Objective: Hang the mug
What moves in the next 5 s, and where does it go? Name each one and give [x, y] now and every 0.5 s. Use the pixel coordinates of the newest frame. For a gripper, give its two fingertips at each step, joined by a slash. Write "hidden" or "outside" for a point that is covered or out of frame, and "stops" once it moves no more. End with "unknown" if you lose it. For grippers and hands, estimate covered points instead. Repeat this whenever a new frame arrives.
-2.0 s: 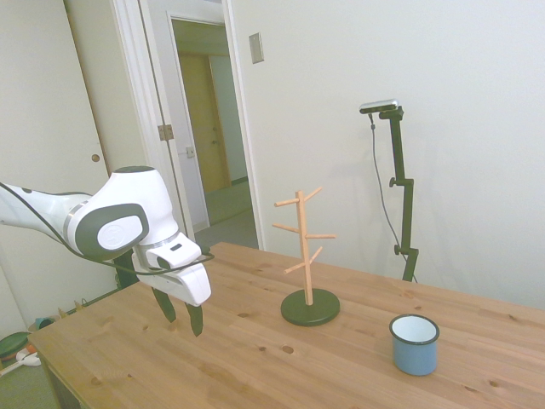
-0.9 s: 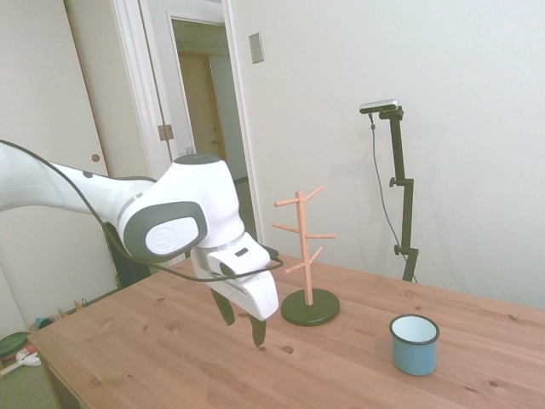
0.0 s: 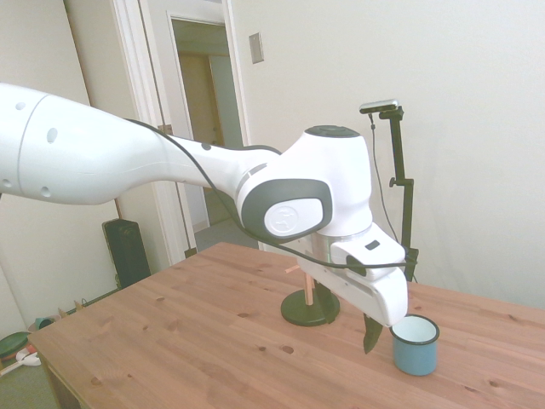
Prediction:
blue enamel mug: [415, 344] [415, 344] [415, 344] [415, 344] [415, 344] [415, 344] [416, 347] [417, 352] [414, 345] [404, 320] [387, 287]
gripper: [369, 346]/[335, 319] [408, 346]/[371, 318] [438, 347]/[399, 319] [452, 354]/[412, 327] [454, 359]/[414, 332] [449, 357]/[416, 334] [439, 352]/[424, 342] [435, 350]/[435, 349] [430, 332]/[430, 332] [418, 309]/[418, 309] [399, 274]/[399, 274]

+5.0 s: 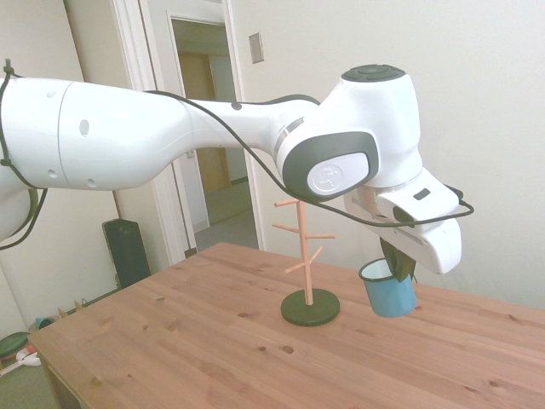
blue enamel mug: [387, 287] [376, 285] [369, 270] [378, 272] [348, 243] [340, 229] [344, 226] [345, 234] [334, 245] [331, 247] [329, 245]
gripper: [399, 274]/[399, 274] [385, 272]/[385, 272] [377, 255]/[377, 255] [390, 264]/[390, 264] [360, 233]/[360, 233] [344, 210]/[343, 210] [349, 216]/[349, 216] [358, 220]/[358, 220] [340, 232]/[340, 232] [336, 234]/[336, 234] [333, 232]/[333, 232]

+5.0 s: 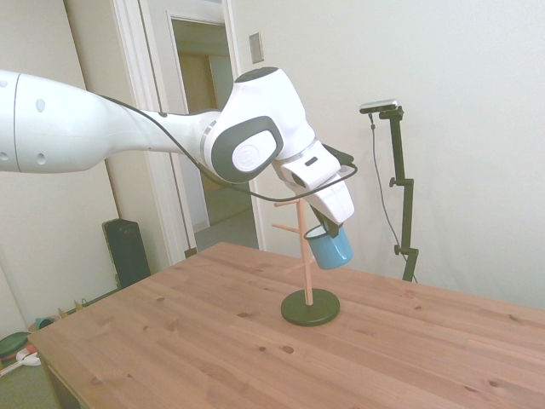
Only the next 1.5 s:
blue enamel mug: [329, 245] [325, 250] [323, 251] [320, 253]
gripper: [333, 232]/[333, 232] [329, 237]/[329, 237] [327, 241]/[327, 241] [324, 243]/[324, 243]

